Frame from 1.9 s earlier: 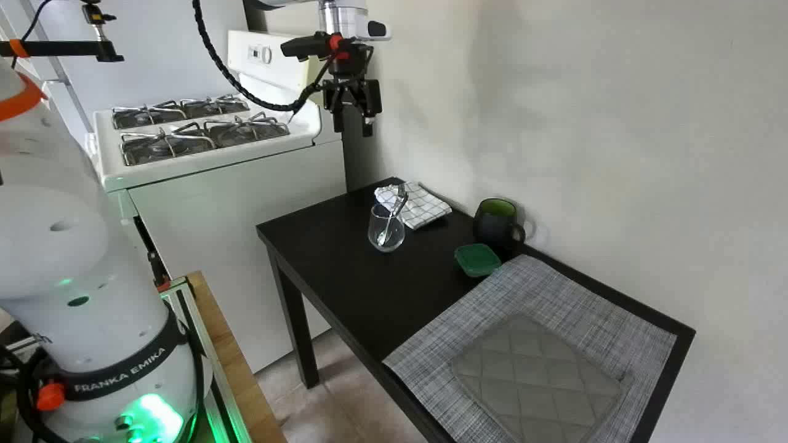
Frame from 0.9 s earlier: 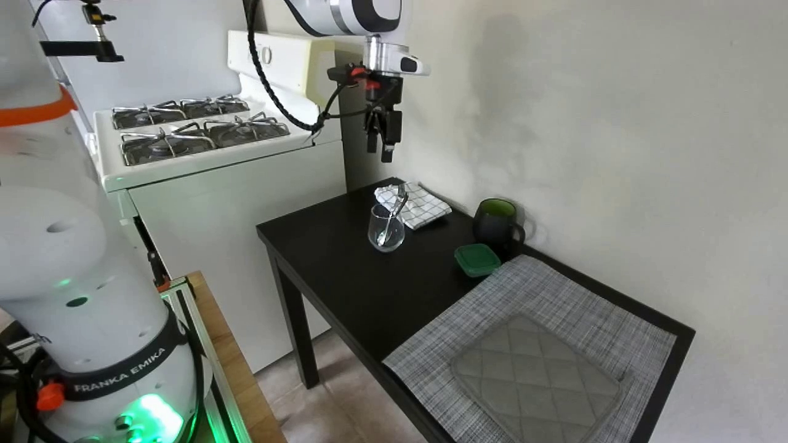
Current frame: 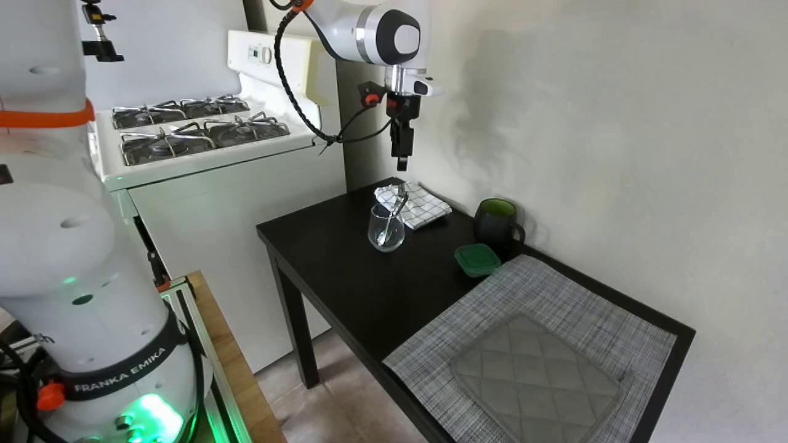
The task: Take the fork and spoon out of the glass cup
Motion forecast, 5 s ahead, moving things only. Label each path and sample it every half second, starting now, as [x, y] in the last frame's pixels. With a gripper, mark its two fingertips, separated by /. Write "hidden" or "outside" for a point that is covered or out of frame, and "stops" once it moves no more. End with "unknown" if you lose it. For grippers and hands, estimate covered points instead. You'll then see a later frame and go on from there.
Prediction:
gripper: [403, 170]/[396, 158] [408, 180]/[404, 168] [401, 188]/[400, 179] [400, 190]/[400, 182] [400, 189]/[400, 185] [404, 188]/[403, 178] [403, 189]/[403, 186] [403, 188]/[403, 187] [403, 186]/[403, 186] [403, 189]/[403, 182] [401, 192]/[400, 179]

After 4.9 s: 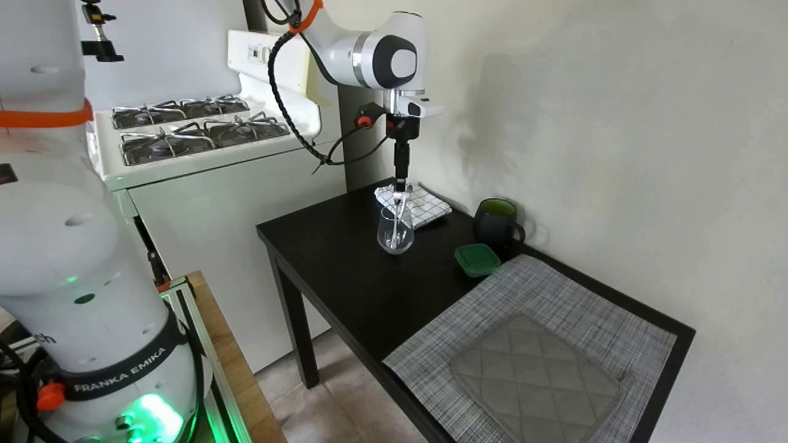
metal fork: [395, 219] [396, 219] [396, 219] [397, 209] [397, 199] [397, 188] [395, 175] [404, 179] [422, 205] [424, 239] [415, 262]
gripper: [402, 191]/[401, 179] [398, 195]/[398, 186] [398, 193]/[398, 191] [398, 191]/[398, 190] [401, 176]/[400, 176] [397, 151]/[397, 150] [394, 138]/[394, 137] [403, 139]/[402, 138] [426, 169]/[426, 169] [433, 204]/[433, 204] [425, 234]/[425, 234]

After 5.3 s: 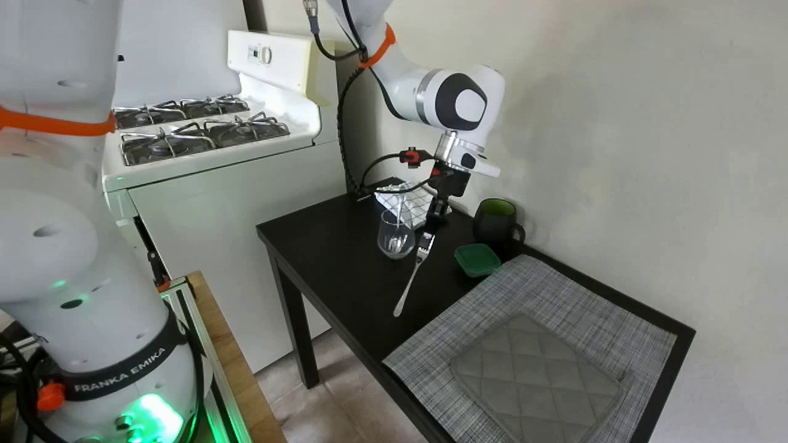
gripper: [424, 248]/[424, 248] [427, 250]/[427, 250] [428, 257]/[429, 256] [430, 264]/[430, 264] [430, 260]/[430, 260] [429, 251]/[430, 250] [430, 252]/[431, 251] [435, 258]/[435, 257] [440, 269]/[440, 268] [441, 273]/[441, 272] [440, 279]/[440, 273]

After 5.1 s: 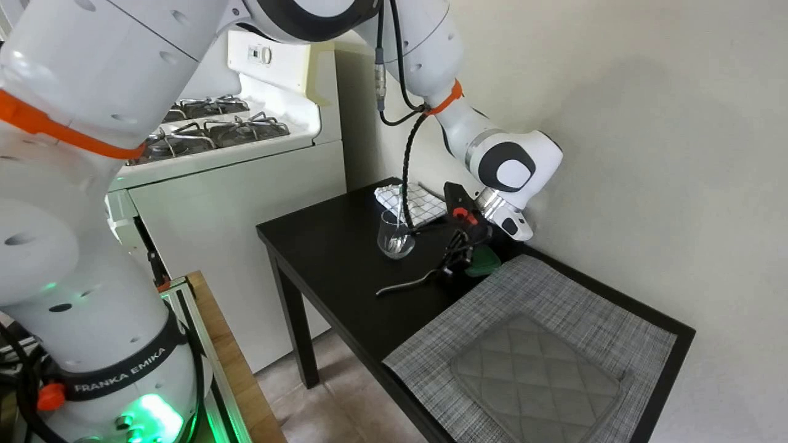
metal spoon: [399, 220] [399, 220] [399, 220] [399, 220] [399, 220] [399, 220] [399, 220] [398, 220] [398, 219] [398, 212] [400, 199]
gripper: [440, 279]/[440, 273] [445, 275]/[442, 258] [449, 238]/[444, 218] [427, 205]/[423, 187] [398, 200]/[394, 185] [396, 201]/[393, 185] [401, 200]/[399, 186] [399, 197]/[398, 193] [399, 193]/[399, 192] [400, 189]/[400, 188] [403, 174]/[403, 172]

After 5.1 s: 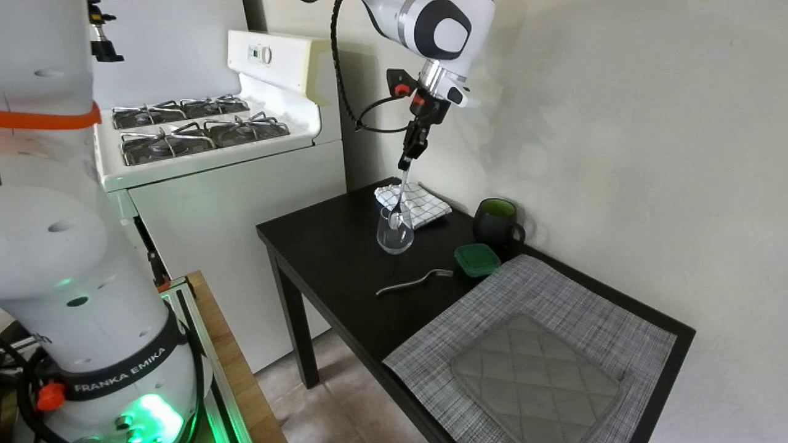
metal spoon: [400, 197] [406, 186] [409, 188] [408, 203] [403, 229] [401, 247] [401, 262] [403, 267] [405, 268] [403, 270] [400, 273]
gripper: [403, 171]/[403, 169] [411, 155]/[411, 153] [417, 154]/[417, 152] [419, 171]/[419, 170] [414, 198]/[414, 197] [411, 224]/[411, 223] [414, 235]/[414, 234] [419, 242]/[419, 241] [422, 246]/[423, 245] [423, 255]/[423, 254] [423, 262]/[423, 261]

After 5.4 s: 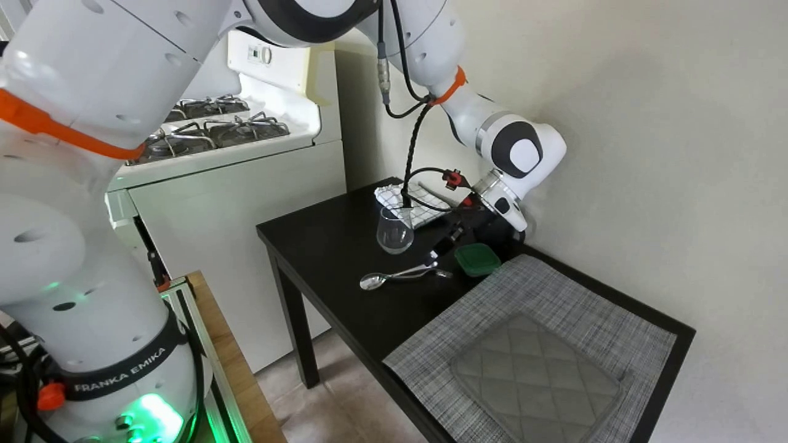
gripper: [425, 265]/[425, 265] [436, 266]/[436, 265] [439, 265]/[439, 264] [438, 267]/[438, 265] [438, 268]/[438, 264] [446, 263]/[443, 250] [458, 228]/[450, 212] [458, 191]/[446, 175] [455, 173]/[440, 157] [453, 168]/[435, 153] [452, 168]/[433, 153]

